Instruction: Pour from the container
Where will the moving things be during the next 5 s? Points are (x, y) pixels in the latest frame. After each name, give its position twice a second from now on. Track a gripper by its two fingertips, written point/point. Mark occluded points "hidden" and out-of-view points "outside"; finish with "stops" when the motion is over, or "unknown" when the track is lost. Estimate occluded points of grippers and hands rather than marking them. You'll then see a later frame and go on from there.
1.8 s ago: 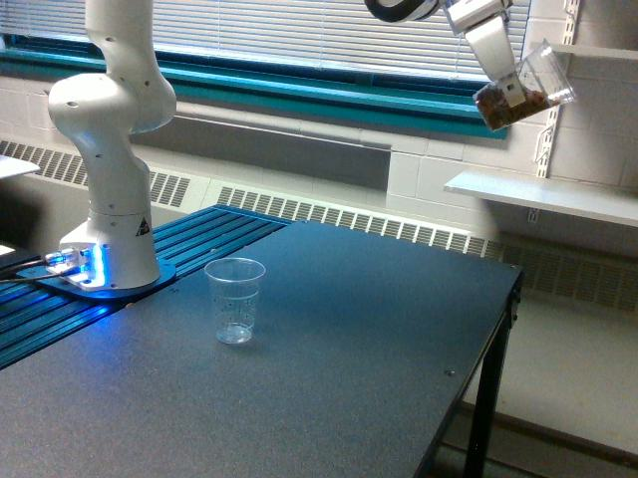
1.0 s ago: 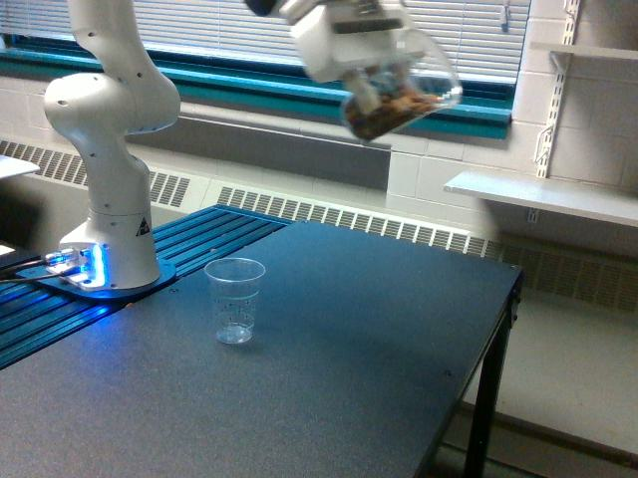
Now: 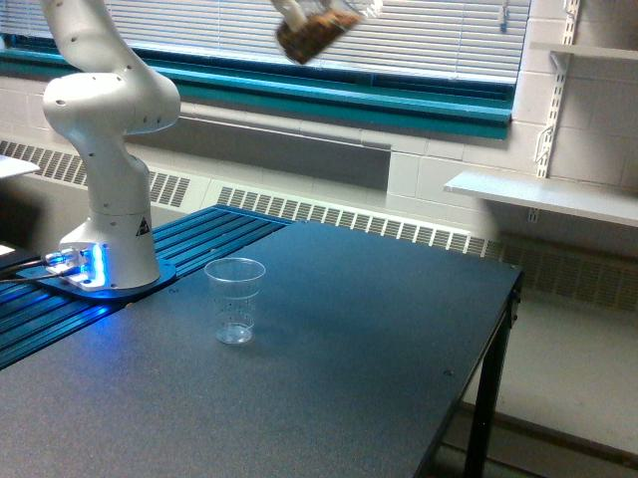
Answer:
clear plastic container: (330, 13) (309, 22) (289, 31) (270, 42) (257, 67) (248, 96) (243, 112) (239, 128) (241, 140) (245, 151) (242, 157)
brown almonds: (315, 36) (296, 45) (277, 54) (259, 66) (248, 89) (245, 114) (243, 127) (240, 141) (244, 151) (249, 161) (246, 166)
gripper: (315, 26)/(319, 26) outside (264, 7)/(268, 6) (263, 65)/(267, 64) (247, 91)/(251, 90) (238, 121)/(242, 119) (236, 131)/(240, 129) (230, 150)/(234, 148) (232, 156)/(236, 154) (238, 164)/(242, 162) (232, 169)/(236, 167)

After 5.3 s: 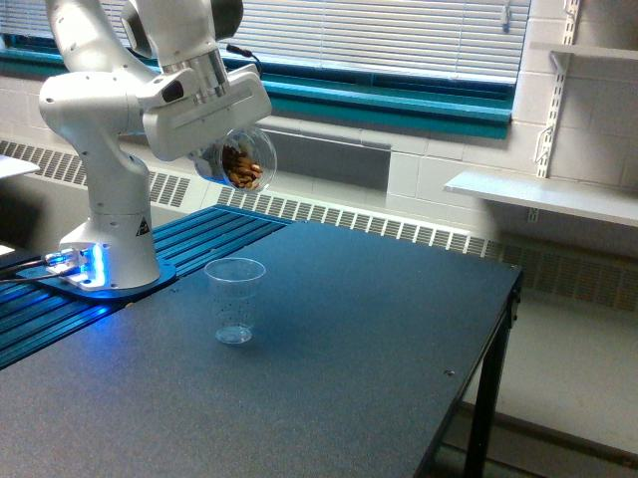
clear plastic container: (236, 158) (237, 160) (237, 162) (237, 163) (233, 174) (228, 185) (217, 197) (219, 202) (220, 206) (218, 211) (214, 215)
brown almonds: (240, 168) (240, 170) (240, 172) (240, 174) (234, 185) (228, 196) (215, 208) (216, 213) (217, 218) (224, 262) (233, 317)
gripper: (228, 170)/(233, 168) (237, 173)/(241, 171) (238, 177)/(242, 175) (229, 172)/(233, 170) (227, 178)/(231, 176) (219, 192)/(223, 190) (207, 201)/(211, 199) (211, 207)/(215, 205) (210, 209)/(214, 207) (205, 211)/(209, 209) (202, 215)/(206, 213)

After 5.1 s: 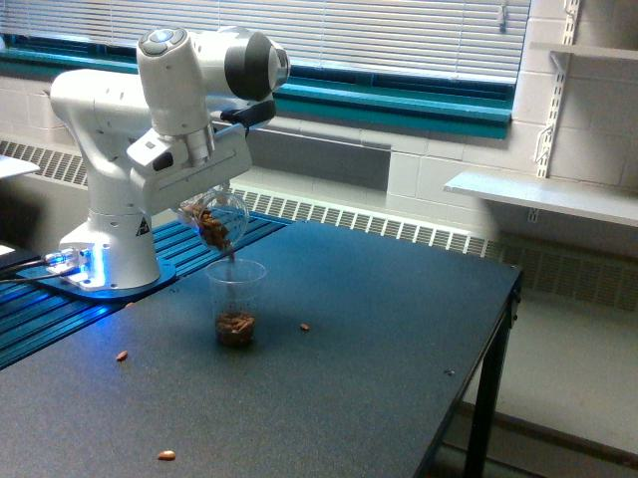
clear plastic container: (213, 216) (211, 220) (209, 224) (207, 227) (207, 228) (207, 228) (208, 228) (212, 225) stops
gripper: (202, 216)/(206, 214) (200, 220)/(204, 218) (196, 224)/(200, 222) stops

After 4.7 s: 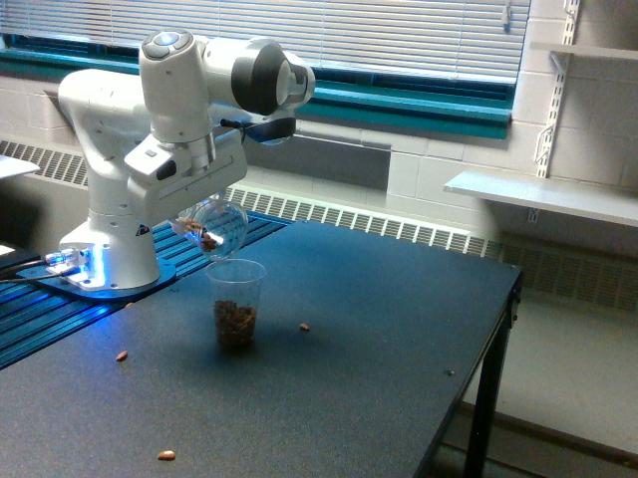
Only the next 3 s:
clear plastic container: (212, 225) (215, 226) (219, 225) (223, 220) (219, 217) (220, 212) (220, 207)
gripper: (197, 225)/(201, 223) (199, 227)/(203, 225) (205, 225)/(209, 223) (205, 219)/(209, 217) (200, 216)/(204, 213) (200, 212)/(204, 209) (200, 203)/(203, 201)

